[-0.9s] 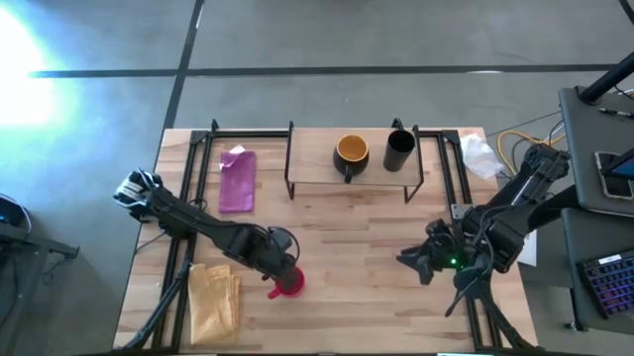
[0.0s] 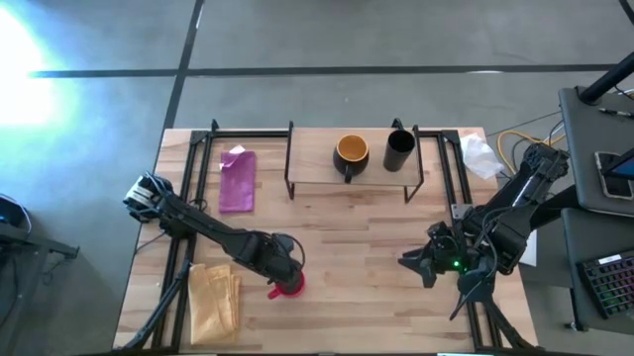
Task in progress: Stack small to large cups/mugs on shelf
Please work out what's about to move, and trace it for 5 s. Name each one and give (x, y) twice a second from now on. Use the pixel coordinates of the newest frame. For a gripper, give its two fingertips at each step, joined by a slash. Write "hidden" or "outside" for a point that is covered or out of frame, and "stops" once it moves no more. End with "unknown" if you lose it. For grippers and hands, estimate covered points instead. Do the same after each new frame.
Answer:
red mug: (288, 282) (294, 234) (301, 162) (310, 150) stops
robot's left gripper: (281, 271)/(283, 273) (283, 226)/(283, 226) (285, 155)/(285, 155) (294, 143)/(294, 143) (292, 145)/(292, 145) (294, 146)/(294, 146) (293, 146)/(297, 146) (293, 149)/(298, 149) (290, 158)/(295, 160) (297, 171)/(302, 174) (284, 172)/(289, 176)
robot's right gripper: (399, 261)/(402, 256) (398, 261)/(401, 257) (391, 250)/(391, 249) (383, 232)/(383, 232) (378, 237)/(378, 237) (378, 237)/(378, 237) (378, 237)/(378, 237) (379, 238)/(379, 238) (388, 234)/(388, 234) (400, 236)/(400, 236) (403, 249)/(403, 249)

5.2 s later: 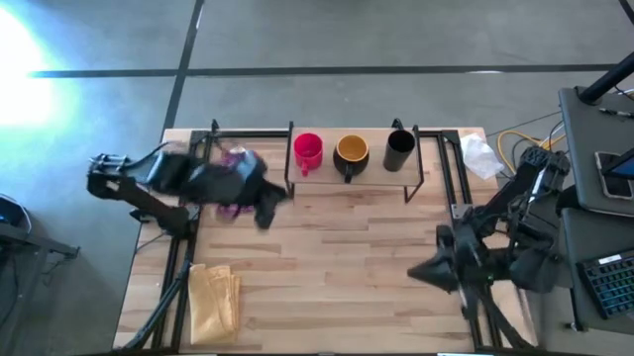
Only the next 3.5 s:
robot's left gripper: (284, 189)/(287, 192) (295, 263)/(292, 271) (259, 202)/(258, 207) (248, 198)/(248, 202) (252, 199)/(252, 202) (254, 202)/(255, 205) stops
robot's right gripper: (408, 272)/(408, 272) (416, 324)/(416, 324) (439, 241)/(439, 241) (433, 230)/(433, 230) (416, 237)/(416, 237) (409, 233)/(409, 233) stops

